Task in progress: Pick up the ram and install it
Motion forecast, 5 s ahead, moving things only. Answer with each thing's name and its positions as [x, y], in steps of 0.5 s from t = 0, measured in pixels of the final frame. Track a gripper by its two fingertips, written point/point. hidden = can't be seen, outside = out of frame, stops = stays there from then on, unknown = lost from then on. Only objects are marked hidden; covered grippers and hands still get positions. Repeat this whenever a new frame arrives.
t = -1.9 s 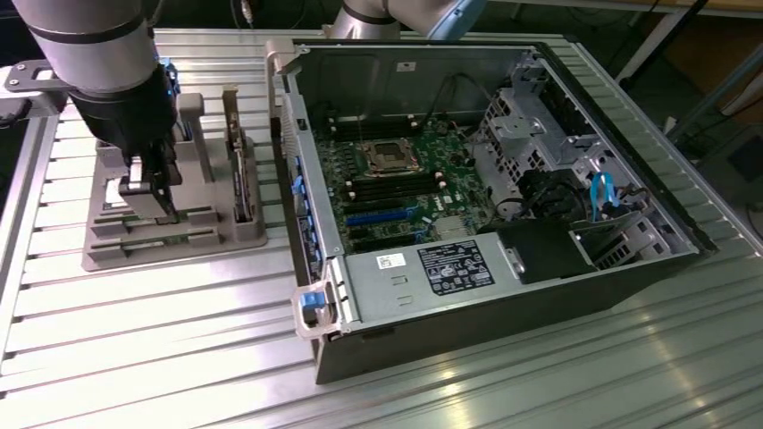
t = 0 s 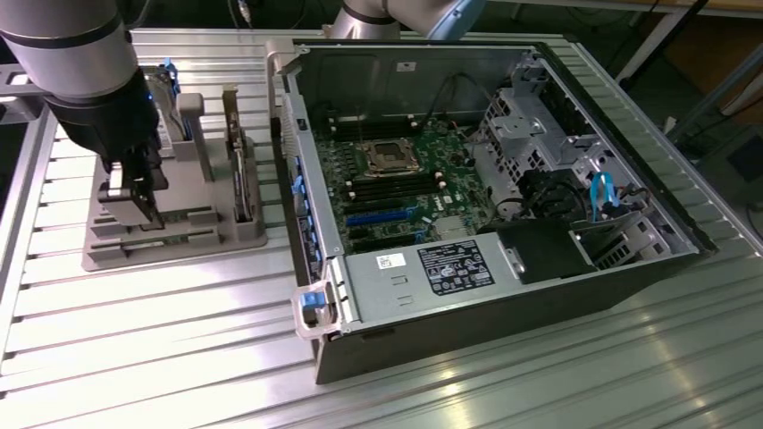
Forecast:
black robot gripper: [153, 229]/[156, 213] [152, 234]/[155, 218] [151, 236]/[155, 220] [151, 236]/[155, 220] [153, 231]/[156, 220] [155, 226]/[156, 220] [157, 230]/[159, 225] [157, 231]/[159, 226] [157, 234]/[159, 230] [157, 240]/[159, 235] [159, 241]/[160, 236]

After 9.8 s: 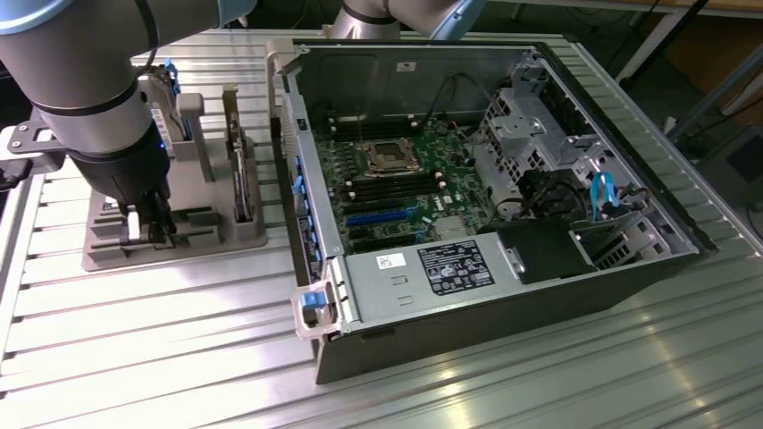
green RAM stick: [155, 241] [155, 241] [155, 241] [155, 241] [154, 239] [152, 236] [151, 234] [149, 231] [146, 226] [143, 221] [141, 216]
black robot gripper: [163, 248]/[165, 243] [164, 246]/[165, 242] [165, 244]/[166, 242] [165, 244]/[166, 242] [163, 242]/[164, 240] [162, 240]/[163, 237] [160, 237]/[161, 235] [159, 235]/[160, 232] [156, 230]/[157, 227] [154, 225]/[155, 223] [151, 220]/[152, 218]

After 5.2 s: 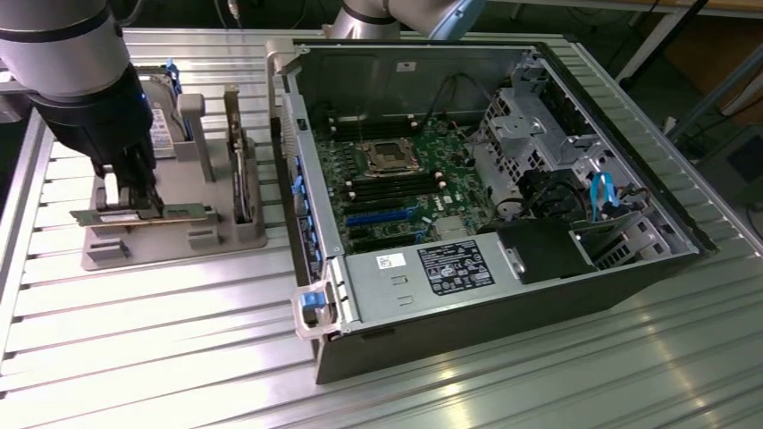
green RAM stick: [139, 214] [134, 205] [128, 197] [126, 194] [120, 185] [112, 171] [107, 161] [103, 152] [99, 142] [96, 137] [100, 135]
black robot gripper: [150, 218]/[151, 216] [145, 208]/[146, 206] [140, 200]/[142, 197] [139, 198]/[140, 195] [134, 188]/[135, 186] [127, 173]/[128, 171] [122, 163]/[123, 161] [118, 154]/[119, 152] [114, 145]/[115, 142] [112, 140]/[113, 137] [115, 138]/[116, 135]

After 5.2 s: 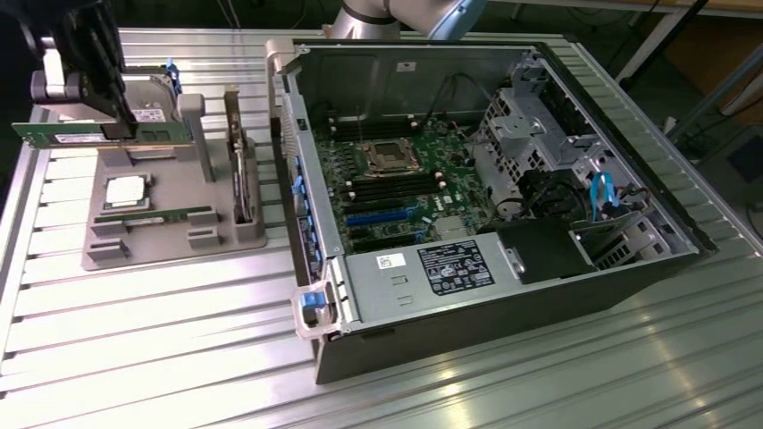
green RAM stick: [103, 135] [124, 129] [139, 122] [164, 117] [184, 116] [213, 114] [237, 113] [253, 112] [271, 111] [289, 110] [307, 109]
black robot gripper: [118, 137]/[119, 135] [140, 131]/[141, 129] [156, 124]/[157, 122] [181, 120]/[182, 117] [200, 118]/[202, 116] [230, 116]/[231, 113] [254, 114]/[254, 112] [271, 114]/[271, 111] [287, 113]/[287, 111] [306, 112]/[306, 110] [324, 111]/[324, 109]

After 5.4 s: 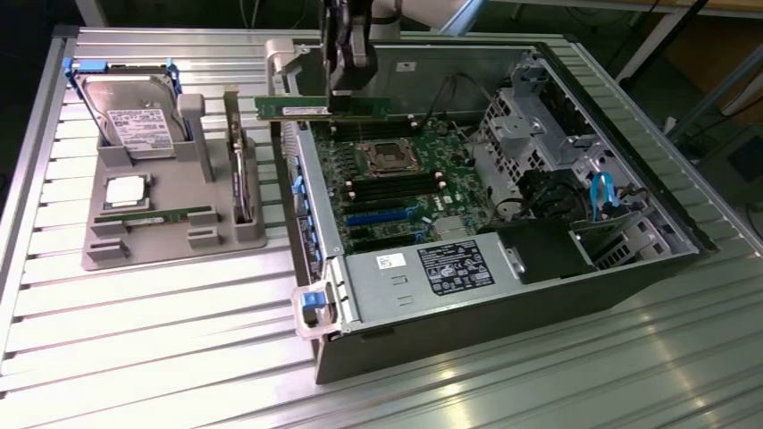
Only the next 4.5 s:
green RAM stick: [322, 108] [335, 108] [347, 108] [360, 107] [377, 105] [399, 102] [413, 100] [427, 97] [441, 92] [441, 92]
black robot gripper: [339, 111]/[339, 108] [351, 110]/[351, 108] [364, 110]/[364, 108] [377, 110]/[377, 107] [393, 107]/[393, 105] [416, 105]/[416, 102] [430, 103]/[430, 100] [444, 99]/[444, 97] [458, 94]/[458, 92] [458, 94]/[458, 92]

